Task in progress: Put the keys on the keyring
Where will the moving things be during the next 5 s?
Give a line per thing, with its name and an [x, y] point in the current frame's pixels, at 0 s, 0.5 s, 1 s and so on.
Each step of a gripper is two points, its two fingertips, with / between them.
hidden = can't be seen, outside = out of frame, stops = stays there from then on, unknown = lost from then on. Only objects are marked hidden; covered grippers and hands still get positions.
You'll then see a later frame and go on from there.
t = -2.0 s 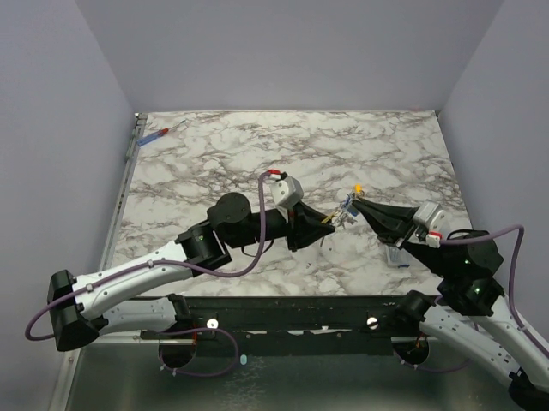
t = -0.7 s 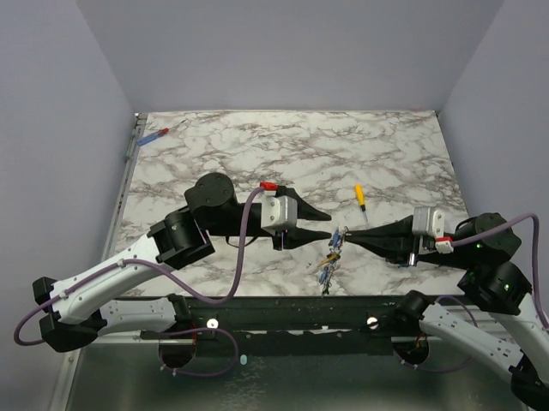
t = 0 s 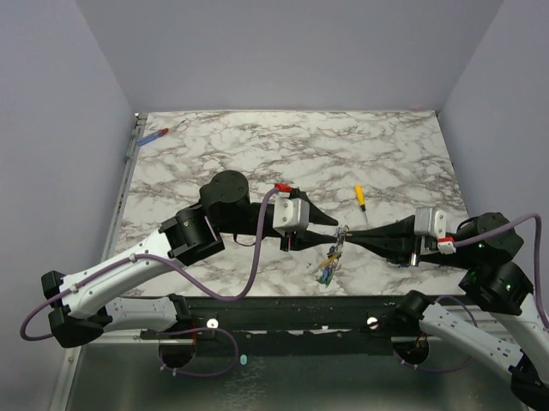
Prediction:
metal keyring with coloured key tags: [334, 254] [334, 254] [335, 254] [335, 250] [332, 244] [335, 241] [337, 247] [334, 256] [333, 259] [331, 255] [329, 251]
robot's left gripper: [339, 226]/[338, 240] [338, 221]/[338, 241] [342, 229]/[342, 235] [344, 231]/[344, 231] [346, 227]/[346, 227] [345, 216]/[345, 230] [342, 219]/[343, 236] [346, 223]/[346, 239] [350, 235]/[350, 235] [345, 234]/[345, 234] [343, 225]/[343, 225]
robot's right gripper: [346, 233]/[346, 233] [346, 233]/[346, 233] [346, 233]/[346, 233] [346, 230]/[346, 230] [349, 220]/[349, 220] [350, 217]/[350, 217] [351, 227]/[351, 227] [348, 233]/[348, 233] [347, 234]/[347, 234] [352, 238]/[356, 218] [342, 237]/[348, 216]

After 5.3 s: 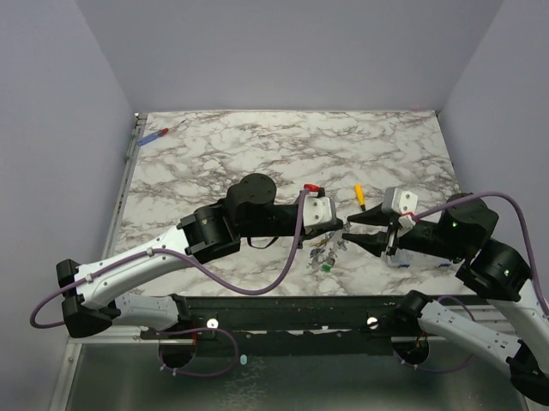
metal keyring with coloured key tags: [329, 248] [327, 247] [326, 245] [317, 239] [301, 237] [287, 248] [284, 252] [286, 253] [287, 253] [287, 254] [288, 260]
robot's left gripper: [344, 226]/[344, 226] [342, 225]/[342, 225] [337, 216]/[339, 229] [309, 208]/[314, 219] [280, 203]/[287, 213] [267, 226]/[273, 240] [268, 232]/[275, 251] [274, 228]/[282, 254] [284, 233]/[289, 255] [289, 243]/[289, 244] [282, 244]/[282, 244]
robot's right gripper: [342, 235]/[346, 219] [339, 228]/[340, 222] [338, 226]/[338, 226] [330, 216]/[330, 216] [308, 217]/[308, 217] [297, 224]/[297, 224] [295, 231]/[295, 231] [297, 233]/[297, 233] [297, 233]/[297, 233] [298, 235]/[298, 235] [301, 240]/[301, 240]

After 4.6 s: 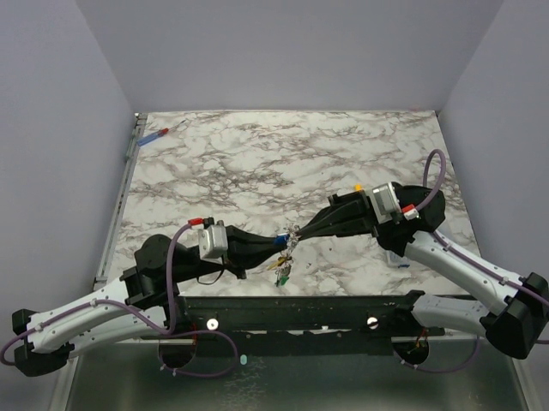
metal keyring with coloured key tags: [287, 254] [288, 261] [283, 259] [288, 255] [314, 250] [323, 252] [322, 261] [321, 269] [324, 249] [338, 247] [339, 245]
robot's left gripper: [288, 244]/[288, 244] [280, 244]/[280, 244] [281, 239]/[281, 239] [288, 239]/[288, 239] [305, 235]/[305, 235] [313, 240]/[313, 240] [316, 245]/[316, 245] [315, 245]/[315, 245] [310, 210]/[319, 247] [322, 204]/[331, 239] [328, 198]/[334, 228]
robot's right gripper: [299, 236]/[299, 236] [302, 239]/[302, 239] [303, 245]/[299, 226] [312, 246]/[311, 211] [326, 250]/[329, 217] [327, 250]/[332, 219] [321, 240]/[325, 222] [320, 239]/[321, 238] [331, 226]/[332, 224] [352, 209]/[353, 207] [353, 208]/[353, 206]

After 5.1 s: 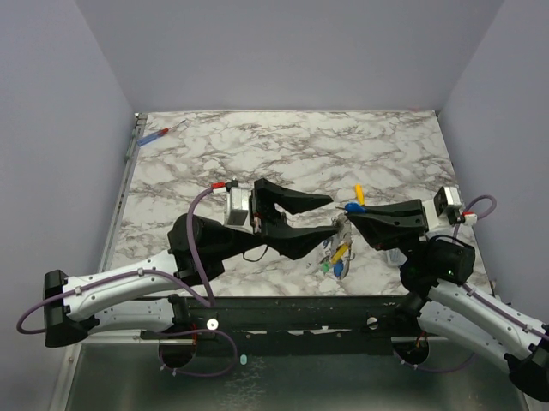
metal keyring with coloured key tags: [340, 244] [346, 247] [341, 249] [337, 241] [291, 216] [255, 238] [259, 242] [274, 239] [269, 230] [273, 217] [276, 213]
robot's left gripper: [332, 199]/[337, 227] [346, 203]/[350, 221] [350, 206]/[352, 214] [349, 201]/[349, 201] [290, 186]/[290, 186] [251, 204]/[251, 204] [255, 212]/[255, 212] [280, 206]/[280, 206] [286, 187]/[286, 187] [291, 172]/[291, 172] [279, 174]/[290, 182]
robot's right gripper: [351, 209]/[351, 207] [351, 214]/[350, 212] [347, 214]/[346, 212] [355, 242]/[354, 196] [351, 235]/[369, 197] [341, 232]/[360, 198] [341, 232]/[361, 199] [348, 231]/[370, 200] [339, 231]/[362, 202] [333, 229]/[356, 201] [333, 228]/[356, 200]

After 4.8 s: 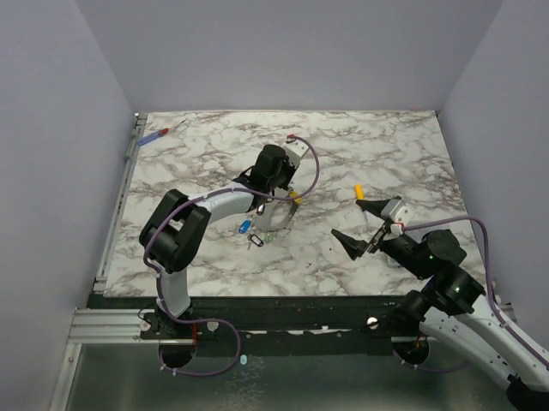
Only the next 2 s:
robot's left gripper: [291, 171]/[291, 171] [254, 166]/[280, 180] [212, 166]/[243, 175] [204, 167]/[235, 173] [171, 170]/[202, 167]
robot's right gripper: [332, 229]/[355, 201] [340, 218]/[366, 196] [355, 198]/[385, 197] [375, 201]/[408, 204] [371, 186]/[407, 187]

